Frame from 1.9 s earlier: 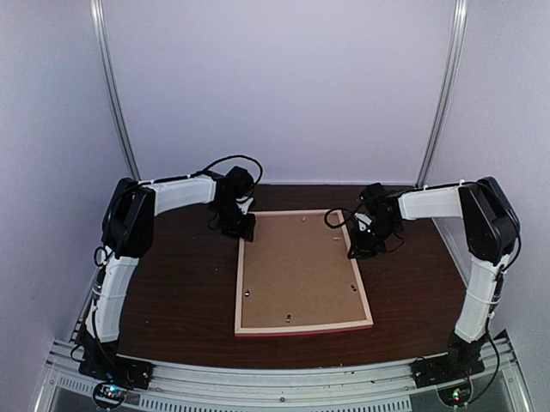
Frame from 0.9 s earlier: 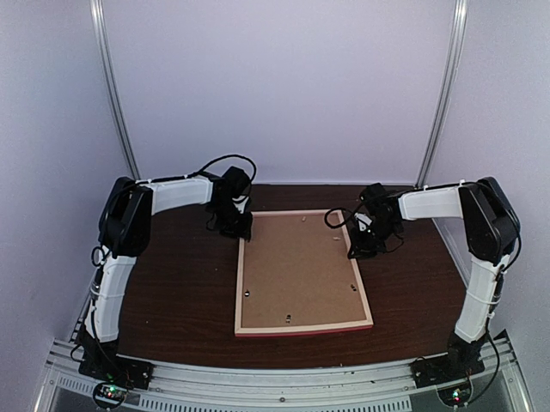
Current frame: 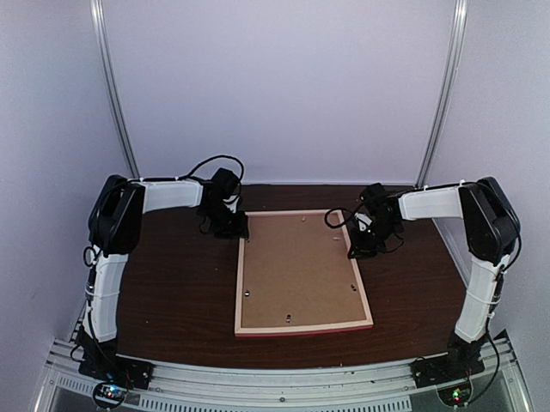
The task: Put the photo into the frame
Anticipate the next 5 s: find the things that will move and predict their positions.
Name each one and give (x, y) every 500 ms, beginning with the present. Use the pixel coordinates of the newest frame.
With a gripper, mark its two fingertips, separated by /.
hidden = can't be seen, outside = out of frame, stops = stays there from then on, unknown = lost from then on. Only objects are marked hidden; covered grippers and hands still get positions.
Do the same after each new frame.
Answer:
robot's left gripper: (231, 238)/(247, 237) (230, 239)/(244, 239) (232, 240)/(243, 240) (232, 244)/(242, 243) (225, 244)/(244, 243) (226, 256)/(251, 259) (225, 284)/(250, 294) (224, 284)/(246, 294) (228, 283)/(244, 290) (232, 286)/(242, 289) (230, 284)/(239, 286)

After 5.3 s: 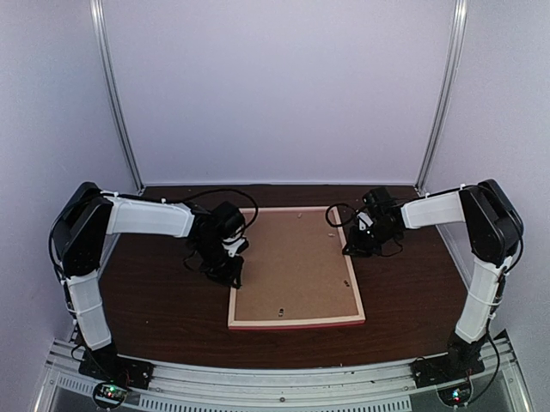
robot's left gripper: (230, 284)/(238, 286) (225, 277)/(238, 281) (226, 265)/(245, 270) (229, 258)/(240, 260) (233, 259)/(238, 259) stops
robot's right gripper: (344, 253)/(347, 255) (343, 253)/(347, 254) (343, 253)/(347, 254) (343, 253)/(347, 254) (339, 254)/(349, 256) (339, 270)/(357, 272) (340, 281)/(356, 280) (343, 283)/(357, 280) stops

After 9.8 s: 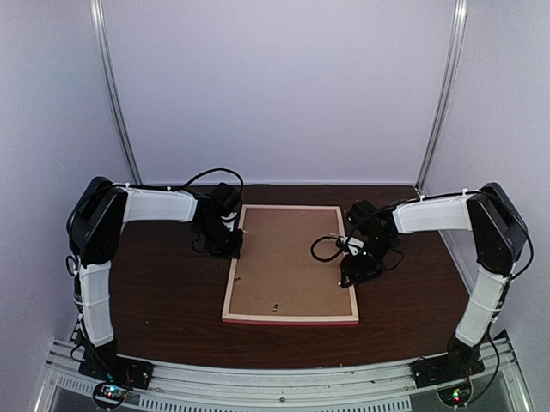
robot's right gripper: (343, 286)/(358, 282) (339, 280)/(353, 276) (341, 278)/(352, 276) (343, 278)/(352, 276) stops

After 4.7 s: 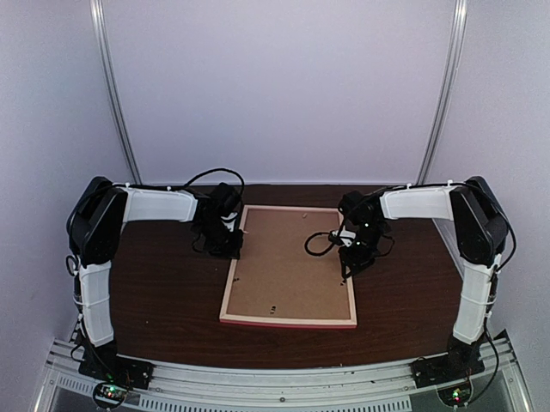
robot's right gripper: (347, 279)/(354, 276) (346, 279)/(355, 276) (345, 280)/(354, 276) (347, 280)/(354, 277) (347, 279)/(355, 276) (350, 274)/(357, 273) (346, 262)/(357, 260) (352, 259)/(369, 256) (350, 282)/(368, 279) (351, 280)/(362, 279) (352, 283)/(361, 281)

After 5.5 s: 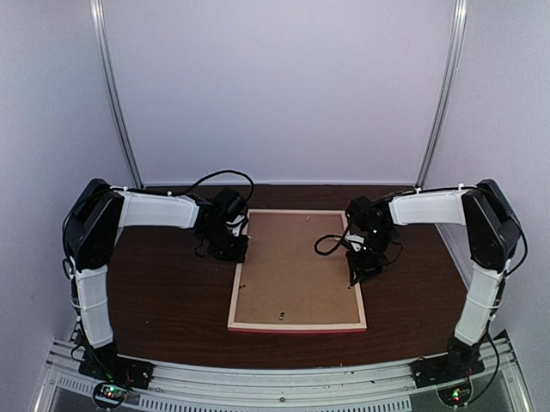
robot's right gripper: (353, 283)/(361, 281) (353, 285)/(361, 282) (350, 283)/(360, 280) (352, 284)/(361, 281) (354, 284)/(363, 281) (349, 258)/(366, 257) (339, 242)/(354, 242) (338, 241)/(354, 241) (338, 240)/(352, 240) (342, 238)/(352, 237) (346, 236)/(352, 236)

